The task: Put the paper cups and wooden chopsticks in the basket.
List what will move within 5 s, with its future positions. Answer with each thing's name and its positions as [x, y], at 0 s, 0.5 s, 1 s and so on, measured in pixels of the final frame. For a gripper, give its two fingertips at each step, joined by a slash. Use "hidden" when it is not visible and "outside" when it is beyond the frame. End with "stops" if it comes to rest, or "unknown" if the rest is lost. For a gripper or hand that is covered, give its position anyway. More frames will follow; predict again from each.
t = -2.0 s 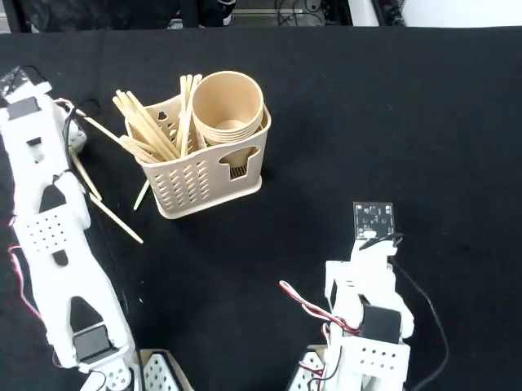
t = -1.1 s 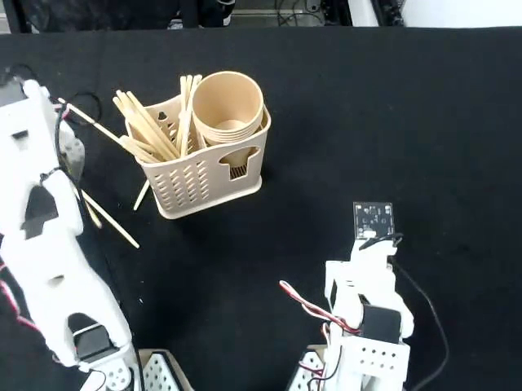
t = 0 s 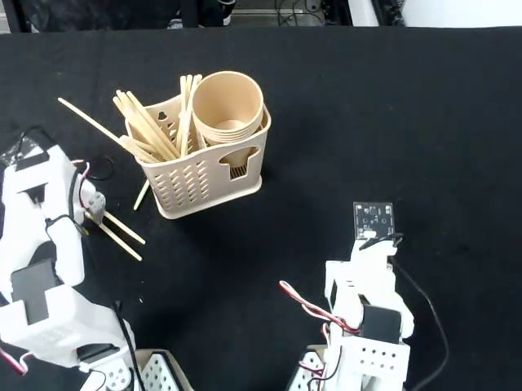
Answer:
wooden chopstick: [96, 206] [96, 206] [96, 206] [96, 206] [96, 207] [92, 209] [90, 211] [90, 215] [91, 218] stops
wooden chopstick: [95, 220] [95, 220] [95, 220] [95, 218] [95, 218] [93, 219] [90, 219] [83, 218] [77, 217] [73, 216] [76, 205]
left gripper: [78, 235]/[86, 231] [77, 237]/[86, 234] [77, 234]/[85, 231] [74, 227]/[87, 223] [70, 225]/[96, 222] [62, 218]/[88, 213] [56, 214]/[81, 209] [53, 216]/[77, 211] [49, 219]/[72, 212] [47, 219]/[69, 213] [51, 209]/[70, 202]

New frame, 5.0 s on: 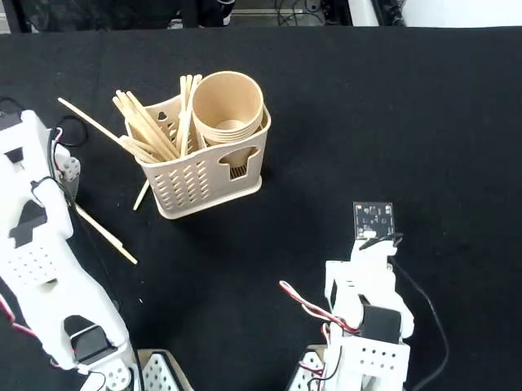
wooden chopstick: [91, 220] [91, 220] [82, 222] [74, 223] [67, 226] [65, 233] [66, 235] stops
wooden chopstick: [76, 205] [77, 204] hidden hidden hidden [34, 220] [39, 228] hidden [55, 226] stops
left gripper: [51, 209]/[70, 202] [51, 208]/[71, 201] [42, 198]/[60, 190] [33, 187]/[49, 180] [24, 179]/[39, 171] [13, 180]/[30, 171] [15, 190]/[34, 178] [16, 197]/[36, 187] [34, 204]/[51, 197] [39, 202]/[51, 197] [41, 200]/[51, 195]

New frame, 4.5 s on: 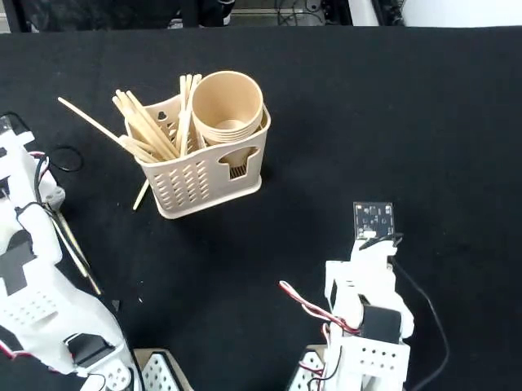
wooden chopstick: [69, 235] [69, 235] [69, 235] [69, 235] [69, 235] [68, 235] [66, 235] [66, 236] [66, 237] [66, 213] [67, 154]
wooden chopstick: [57, 223] [58, 223] [58, 223] [59, 223] [59, 222] [59, 222] [57, 222] [56, 223] [54, 224] [56, 202] [58, 146]
left gripper: [39, 202]/[51, 197] [41, 200]/[51, 195] [42, 198]/[51, 193] [42, 197]/[51, 193] [42, 197]/[51, 193] [42, 196]/[50, 191] [41, 194]/[50, 189] [41, 191]/[50, 185] [41, 187]/[52, 180] [42, 167]/[53, 160] [40, 116]/[54, 109]

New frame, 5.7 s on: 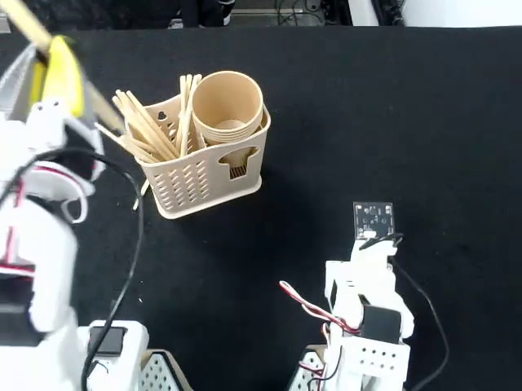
wooden chopstick: [69, 72] [114, 99] [160, 126] [164, 135] stops
wooden chopstick: [62, 68] [108, 102] [155, 136] [156, 143] stops
left gripper: [38, 44]/[55, 37] [87, 71]/[117, 64] [137, 98]/[179, 91] [12, 86]/[59, 77] outside outside outside [7, 189]/[29, 181] [50, 209]/[83, 206] [68, 200]/[107, 198] [66, 171]/[100, 166]

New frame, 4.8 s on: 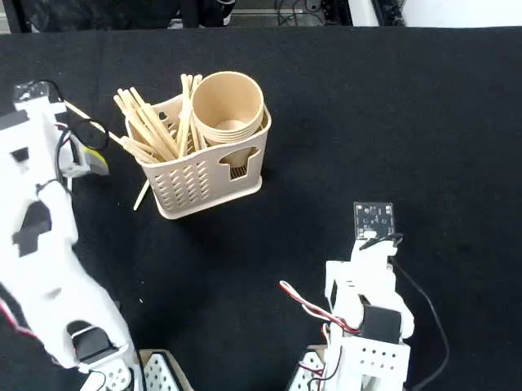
wooden chopstick: [69, 200] hidden hidden [52, 192] [55, 218] [40, 212] [0, 189] [22, 165] [72, 130] [134, 124] [171, 140]
left gripper: [65, 176]/[107, 171] [66, 164]/[89, 159] [58, 158]/[71, 153] [43, 155]/[54, 151] [31, 155]/[46, 150] [15, 153]/[31, 147] [0, 173]/[0, 168] [4, 155]/[13, 146] [36, 123]/[56, 111] [97, 106]/[117, 99] [42, 81]/[80, 71]

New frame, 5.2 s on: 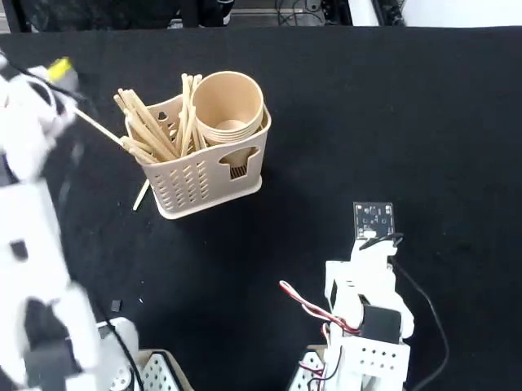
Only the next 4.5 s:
wooden chopstick: [104, 129] [104, 129] [99, 127] [78, 116] [56, 104] [41, 112] [88, 73] [118, 74] [140, 90] [185, 143]
left gripper: [20, 72]/[65, 59] [53, 99]/[82, 90] [75, 116]/[90, 110] [56, 96]/[69, 90] [38, 76]/[47, 71] [5, 47]/[16, 40] [70, 54]/[84, 51] [108, 69]/[122, 67] [135, 87]/[148, 86] [74, 118]/[113, 105]

